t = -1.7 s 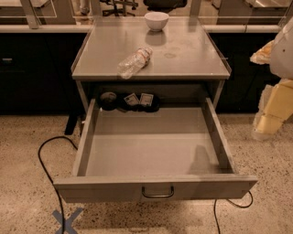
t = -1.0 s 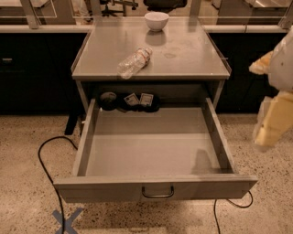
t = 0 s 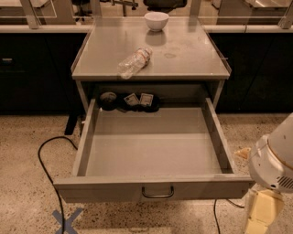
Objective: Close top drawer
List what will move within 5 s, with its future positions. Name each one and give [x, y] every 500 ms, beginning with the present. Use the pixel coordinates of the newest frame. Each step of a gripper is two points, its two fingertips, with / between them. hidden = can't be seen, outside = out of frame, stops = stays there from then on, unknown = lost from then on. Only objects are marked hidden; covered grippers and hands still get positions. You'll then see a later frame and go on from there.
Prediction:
gray drawer with metal handle: [155, 147] [155, 147] [155, 147] [155, 147] [155, 147] [155, 147] [155, 147] [155, 146] [154, 137] [153, 129] [153, 129]
robot gripper with yellow fingers: [251, 232]/[235, 154] [245, 232]/[226, 166] [240, 232]/[217, 178] [228, 232]/[204, 189] [217, 232]/[190, 200] [217, 232]/[190, 196] [211, 232]/[188, 190] [204, 232]/[184, 185] [191, 223]/[176, 169] [181, 212]/[170, 154] [187, 216]/[176, 157]

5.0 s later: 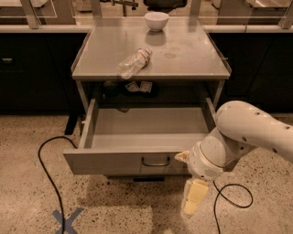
gray drawer with metal handle: [153, 129] [153, 129] [153, 122] [152, 116] [152, 116] [152, 110] [152, 104] [151, 102] [151, 99] stops
robot gripper with yellow fingers: [187, 216]/[176, 157] [191, 212]/[183, 155] [186, 194]/[181, 143] [180, 178]/[176, 132] [179, 181]/[177, 136] [179, 164]/[178, 123] [178, 147]/[179, 109] [175, 145]/[176, 109] [173, 134]/[175, 97] [172, 122]/[175, 87] [172, 127]/[175, 92]

